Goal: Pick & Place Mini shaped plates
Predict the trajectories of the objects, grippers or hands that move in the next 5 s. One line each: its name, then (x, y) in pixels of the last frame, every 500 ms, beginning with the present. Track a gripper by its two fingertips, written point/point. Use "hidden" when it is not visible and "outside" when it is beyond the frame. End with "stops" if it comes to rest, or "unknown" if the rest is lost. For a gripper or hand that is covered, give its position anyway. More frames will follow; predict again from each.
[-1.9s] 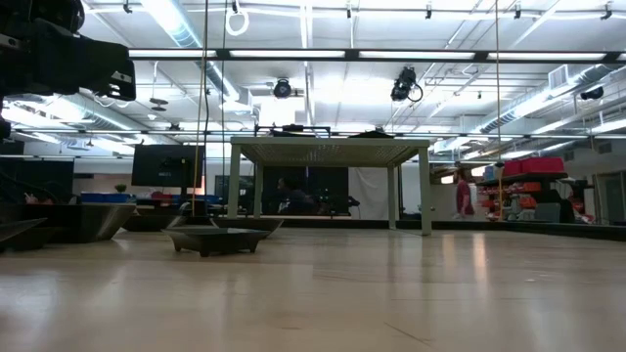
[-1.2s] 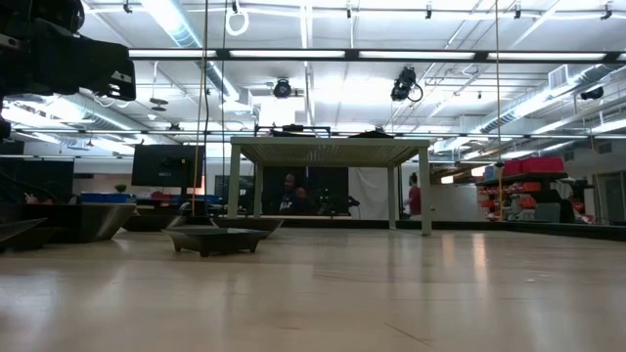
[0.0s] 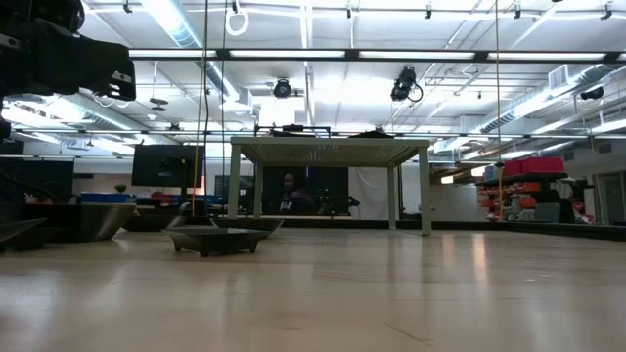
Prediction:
robot's left gripper: (126, 54)/(123, 52) (126, 54)/(123, 52) (138, 60)/(135, 59) (145, 63)/(142, 62) (145, 44)/(143, 43) outside outside outside (194, 22)/(207, 11) (186, 64)/(199, 61) (191, 101)/(202, 103)

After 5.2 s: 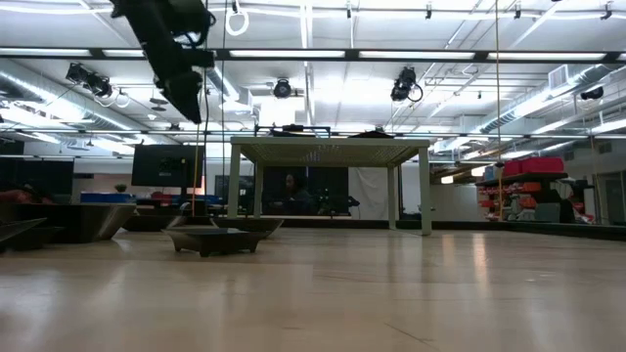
robot's left gripper: (193, 119)/(201, 123) (190, 131)/(199, 135) (195, 144)/(203, 146) (183, 171)/(192, 173) (173, 192)/(196, 194) (180, 199)/(204, 202) (176, 212)/(198, 214) (183, 212)/(196, 213) (184, 214)/(192, 214) (185, 214)/(188, 215) (183, 215)/(184, 215)

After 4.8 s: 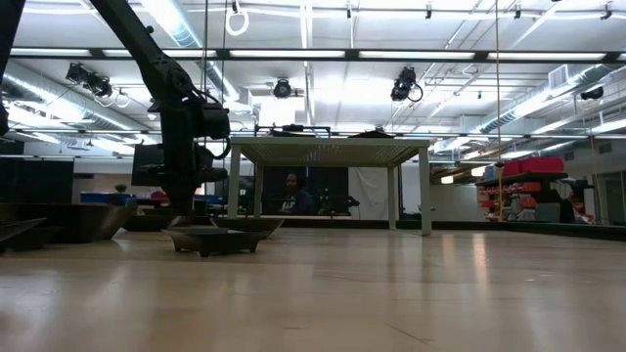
small deep black dish: (162, 218) (158, 217) (155, 201) (192, 145) (237, 116) (277, 116) hidden hidden hidden hidden hidden
robot's left gripper: (185, 214)/(187, 215) (178, 214)/(178, 214) (177, 191)/(177, 191) (198, 136)/(198, 136) (248, 83)/(248, 83) (285, 97)/(285, 97) (291, 120)/(291, 120) (291, 122)/(293, 121) (278, 111)/(282, 112) (247, 114)/(253, 112) (232, 123)/(240, 120)

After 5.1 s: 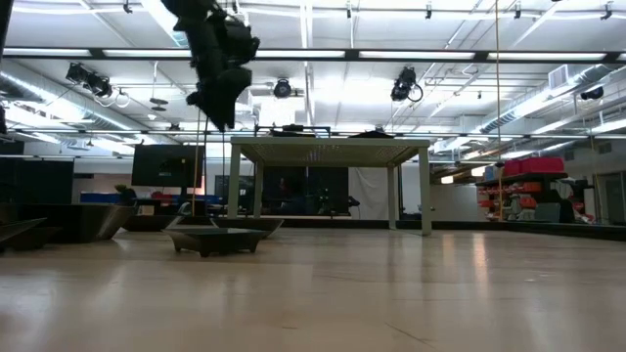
flat black mini plate: (214, 226) (214, 226) (214, 226) (214, 226) (214, 226) (214, 225) (214, 221) (208, 213) (204, 178) (219, 130) (241, 91)
robot's left gripper: (224, 132)/(233, 129) (205, 175)/(217, 171) (204, 202)/(217, 199) (209, 220)/(223, 217) (209, 228)/(221, 225) (212, 228)/(215, 227) (210, 227)/(210, 227) (199, 216)/(200, 216) (198, 179)/(199, 179) (208, 133)/(208, 133) (234, 93)/(234, 92)

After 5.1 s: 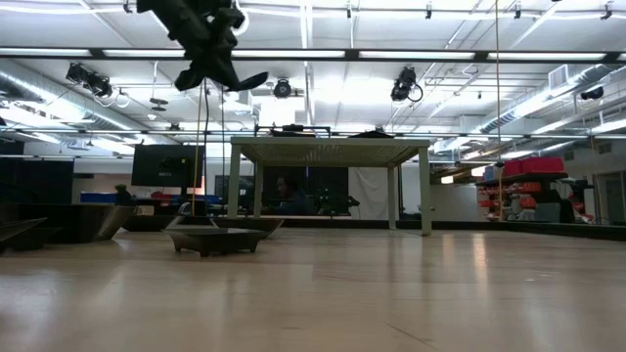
flat black mini plate: (246, 83) (266, 94) (283, 105) (288, 114) (297, 114) (297, 116) (296, 117) hidden hidden hidden hidden
robot's left gripper: (240, 89)/(240, 89) (272, 84)/(272, 83) (276, 112)/(277, 111) (282, 118)/(282, 117) (290, 120)/(291, 119) (288, 123)/(289, 122) (287, 123)/(290, 121) (279, 123)/(285, 117) (243, 115)/(249, 109) (193, 149)/(201, 146) (164, 173)/(174, 171)

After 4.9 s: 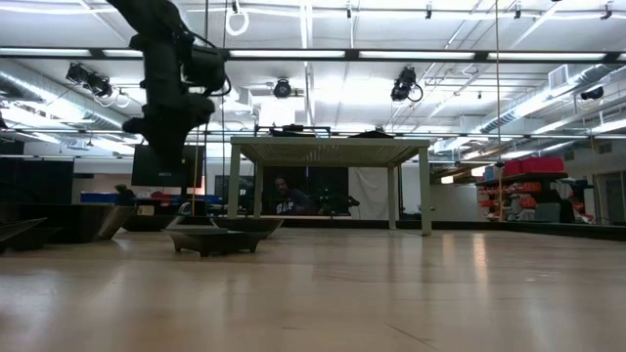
black oval mini bowl: (150, 223) (150, 223) (150, 223) (150, 220) (150, 215) (150, 217) (150, 221) (156, 215) (175, 174) (218, 118) (260, 90)
robot's left gripper: (168, 168)/(177, 166) (150, 189)/(169, 186) (136, 207)/(152, 208) (127, 225)/(143, 226) (128, 229)/(137, 229) (126, 227)/(132, 227) (138, 222)/(139, 222) (138, 213)/(138, 213) (155, 170)/(156, 170) (206, 103)/(206, 103) (275, 80)/(275, 80)

